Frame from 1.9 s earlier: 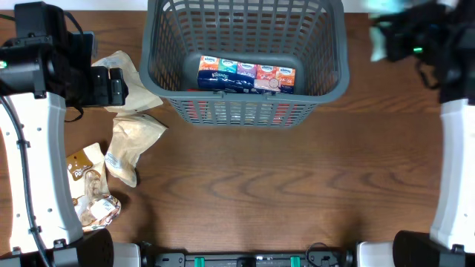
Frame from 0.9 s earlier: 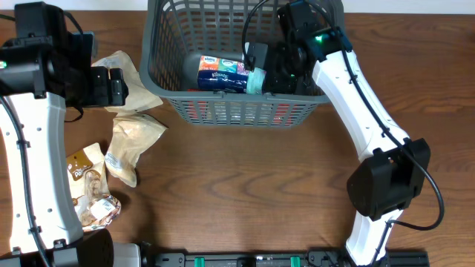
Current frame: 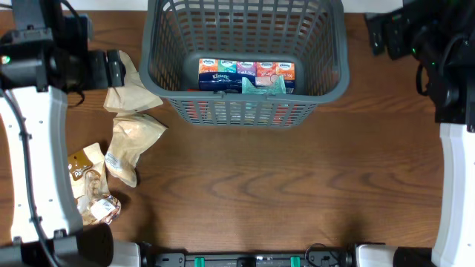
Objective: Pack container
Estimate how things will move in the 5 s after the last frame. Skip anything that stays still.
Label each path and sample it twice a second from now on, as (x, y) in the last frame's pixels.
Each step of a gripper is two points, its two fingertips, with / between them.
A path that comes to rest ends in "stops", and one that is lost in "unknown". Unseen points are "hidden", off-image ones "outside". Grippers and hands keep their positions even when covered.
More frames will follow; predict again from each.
plain beige pouch: (128, 84) (128, 84) (128, 84) (128, 85) (131, 88) (137, 88) (166, 66) (194, 44) (218, 29) (222, 46) (225, 57)
robot's left gripper: (71, 73)/(116, 69) (94, 85)/(127, 74) (99, 97)/(129, 85) (103, 97)/(132, 84) (116, 93)/(118, 92) (108, 81)/(110, 80) (71, 29)/(74, 28) (161, 3)/(164, 5) (210, 17)/(211, 20) (217, 42)/(218, 45) (219, 48)/(221, 55)
robot's right gripper: (372, 20)/outside (367, 43)/(417, 25) (365, 51)/(413, 34) (361, 63)/(408, 46) (361, 67)/(407, 49) (361, 70)/(407, 51) (361, 70)/(407, 51) (361, 70)/(406, 51) (367, 65)/(414, 47) (459, 58)/outside (450, 65)/outside

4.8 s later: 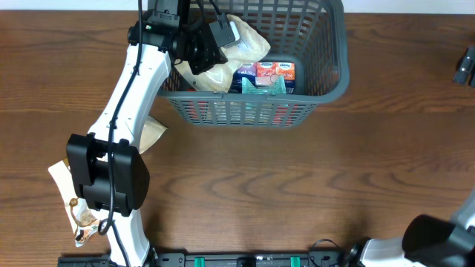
plain beige pouch: (132, 145) (132, 145) (132, 145) (132, 145) (132, 145) (132, 145) (132, 146) (123, 125) (119, 61) (204, 18) (257, 24)
robot's left gripper: (219, 50)/(220, 52) (213, 41)/(223, 66) (181, 6)/(209, 39) (54, 55)/(112, 66) (75, 116)/(116, 126) (106, 134)/(136, 152) (117, 143)/(139, 154) (124, 140)/(125, 140) (73, 28)/(74, 28) outside (245, 30)/(247, 39)
robot's right gripper: (464, 63)/outside (443, 65)/outside (439, 63)/outside (433, 61)/outside (433, 60)/outside (431, 60)/(474, 69) (430, 60)/(473, 69) (430, 61)/(472, 70) (429, 63)/(471, 72) stops

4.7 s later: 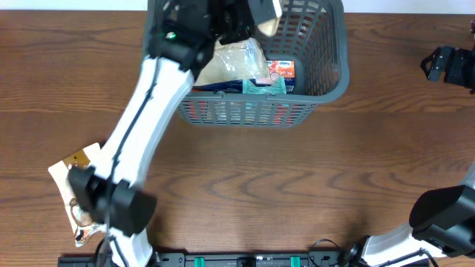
plain beige pouch: (260, 11) (255, 33) (251, 55) (248, 68) stops
brown and white printed snack bag: (85, 193) (85, 193) (85, 193) (85, 193) (85, 193) (86, 193) (87, 192) (90, 189) (97, 138) (110, 41) (220, 33)
robot's left gripper: (246, 0)/(246, 1) (244, 14)/(250, 52) outside/(171, 25) outside/(58, 90) (48, 181)/(86, 160) (75, 201)/(109, 181) (81, 198)/(105, 185) (93, 193)/(95, 192) (82, 131)/(84, 130) (98, 22)/(101, 22) (230, 8)/(231, 10)

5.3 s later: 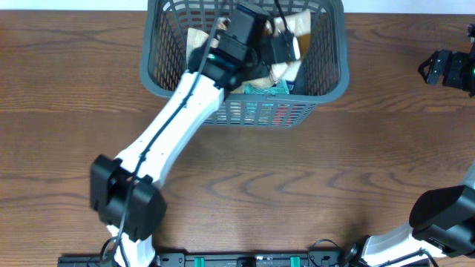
brown and white printed snack bag: (278, 50) (272, 59) (268, 69) (267, 78) stops
robot's left gripper: (262, 47)/(263, 48) (257, 39)/(264, 76) outside/(196, 24) (53, 40)/(107, 45) (67, 89)/(119, 90) (104, 136)/(148, 140) (107, 139)/(150, 142) stops
robot's right gripper: (426, 68)/(468, 76) (427, 66)/(469, 74) (449, 21)/outside (428, 22)/outside (428, 46)/outside (360, 118)/(406, 115) (351, 149)/(395, 145) (350, 154)/(395, 150) (330, 155)/(375, 144) (334, 148)/(377, 145) (338, 149)/(381, 148)

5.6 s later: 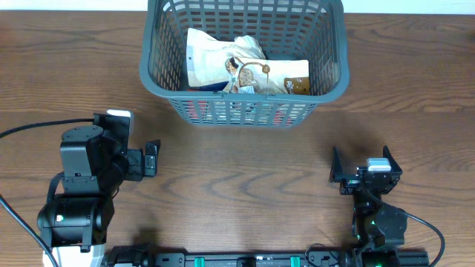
robot's left gripper: (107, 139)/(151, 142) (106, 141)/(150, 144) (91, 131)/(141, 135) (109, 146)/(152, 147) (98, 155)/(140, 148) (106, 153)/(148, 148) (110, 152)/(152, 149) stops

